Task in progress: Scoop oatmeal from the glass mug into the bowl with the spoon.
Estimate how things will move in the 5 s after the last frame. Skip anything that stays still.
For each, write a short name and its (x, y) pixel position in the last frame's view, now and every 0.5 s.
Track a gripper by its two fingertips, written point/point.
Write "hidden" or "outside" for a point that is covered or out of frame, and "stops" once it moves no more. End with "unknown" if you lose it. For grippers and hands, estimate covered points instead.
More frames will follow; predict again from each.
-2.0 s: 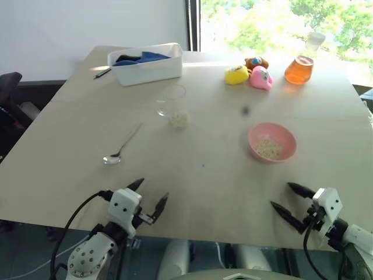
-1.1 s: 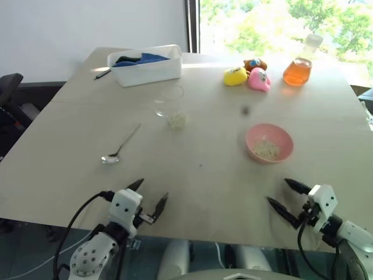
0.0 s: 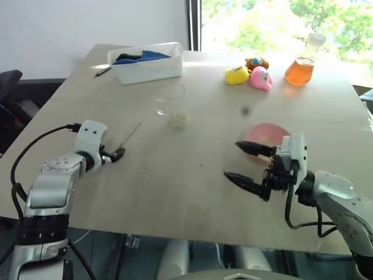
metal spoon: (121, 148) (118, 147) (114, 145) (138, 153) (196, 163) (202, 164) (199, 162) (201, 158) (205, 153) (204, 139) (207, 113)
left gripper: (105, 146)/(125, 149) (108, 144)/(122, 146) (110, 145)/(116, 146) (137, 153)/(140, 155) (194, 164)/(196, 167) (200, 164)/(202, 167) (198, 163)/(200, 166) (164, 141)/(175, 146) (122, 113)/(144, 121) (137, 100)/(158, 109) (145, 98)/(159, 102)
right gripper: (224, 173)/(235, 143) (224, 172)/(237, 143) (225, 168)/(240, 141) (219, 163)/(233, 142) (198, 156)/(212, 146) (199, 142)/(212, 139) (205, 140)/(210, 139) (208, 137)/(213, 136) (213, 132)/(217, 132) (213, 118)/(218, 118) (218, 90)/(223, 90)

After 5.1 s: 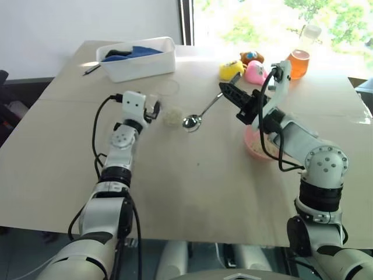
metal spoon: (208, 107) (214, 95) (220, 80) (226, 77) (217, 98) (214, 115) (220, 113) (228, 104) (235, 103) (253, 95) (270, 92)
glass mug: (168, 104) (178, 106) (188, 110) (203, 118) (209, 118) (210, 122) (211, 122) (213, 122) (215, 120) (226, 115) (233, 114)
left gripper: (146, 98)/(159, 100) (160, 98)/(168, 101) (174, 97)/(176, 100) (189, 103)/(191, 106) (194, 103)/(197, 106) (199, 103)/(202, 106) (199, 104)/(202, 107) (198, 104)/(201, 108) (200, 103)/(203, 107) (211, 98)/(214, 101) (219, 92)/(221, 97)
right gripper: (219, 83)/(224, 83) (226, 71)/(230, 71) (233, 57)/(238, 57) (232, 55)/(238, 54) (216, 80)/(222, 78) (210, 100)/(216, 97) (220, 97)/(226, 95) (236, 85)/(241, 84) (248, 85)/(253, 84) (270, 75)/(275, 75) (290, 73)/(296, 72)

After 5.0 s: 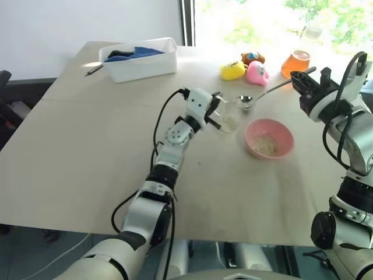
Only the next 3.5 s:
metal spoon: (270, 92) (282, 90) (298, 120) (297, 117) (287, 106) (253, 93) (232, 112) (207, 113)
glass mug: (233, 114) (233, 117) (220, 120) (220, 121) (221, 122) (222, 123) (219, 123) (204, 117)
left gripper: (219, 92)/(221, 97) (220, 94)/(222, 98) (205, 100)/(207, 104) (205, 102)/(207, 106) (206, 103)/(208, 108) (207, 105)/(210, 109) (204, 106)/(207, 110) (187, 107)/(191, 109)
right gripper: (290, 73)/(296, 72) (306, 73)/(311, 73) (318, 103)/(323, 103) (311, 99)/(316, 99) (302, 87)/(307, 87) (271, 70)/(277, 69) (255, 79)/(264, 78) (280, 55)/(290, 55)

